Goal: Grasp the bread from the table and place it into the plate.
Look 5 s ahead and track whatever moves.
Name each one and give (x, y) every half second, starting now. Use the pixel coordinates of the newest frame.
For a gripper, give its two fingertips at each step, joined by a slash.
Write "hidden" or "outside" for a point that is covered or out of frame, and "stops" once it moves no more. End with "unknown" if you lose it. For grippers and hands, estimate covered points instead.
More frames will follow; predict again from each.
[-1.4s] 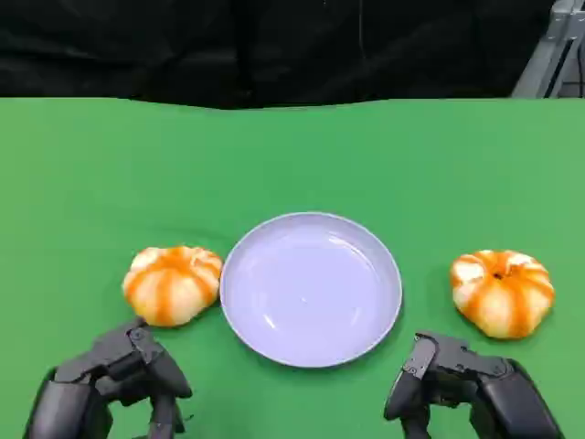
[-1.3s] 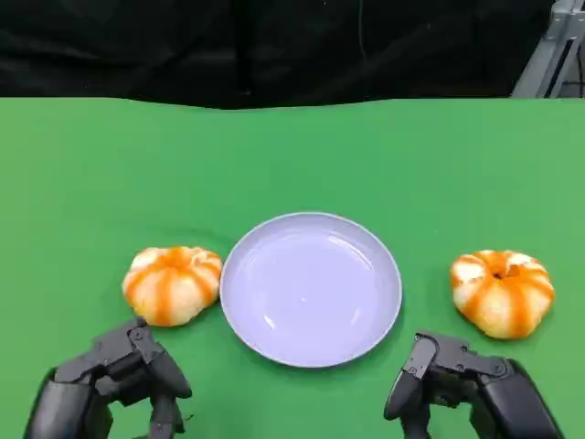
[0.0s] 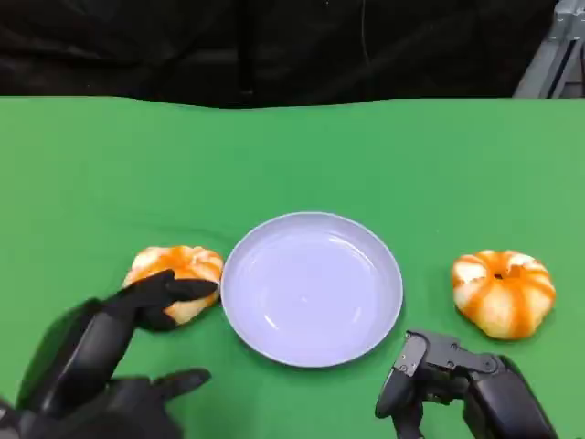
orange striped bread roll: (173, 285) (173, 285) (173, 285) (165, 273) (155, 257) (145, 241) (210, 239) (269, 241) (304, 261) (320, 297) (324, 304)
left gripper: (207, 375)/(216, 287) (200, 341)/(213, 245) (186, 323)/(195, 251) (172, 307)/(183, 246) (159, 291)/(175, 235) (146, 275)/(166, 225) (210, 274)/(231, 223) (269, 277)/(290, 225) (297, 292)/(319, 231) (293, 319)/(320, 229) (261, 342)/(287, 265)
right gripper: (411, 437)/(379, 414) (414, 437)/(383, 416) (415, 437)/(384, 419) (413, 437)/(382, 425) (410, 437)/(379, 432) (408, 437)/(376, 437) (407, 437)/(375, 436) (405, 437)/(373, 436) (404, 437)/(372, 437) stops

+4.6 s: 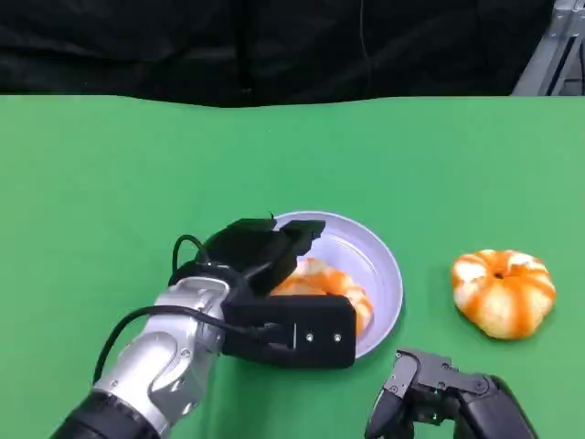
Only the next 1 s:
left gripper: (292, 324)/(320, 229) (253, 347)/(279, 274) (214, 370)/(238, 318)

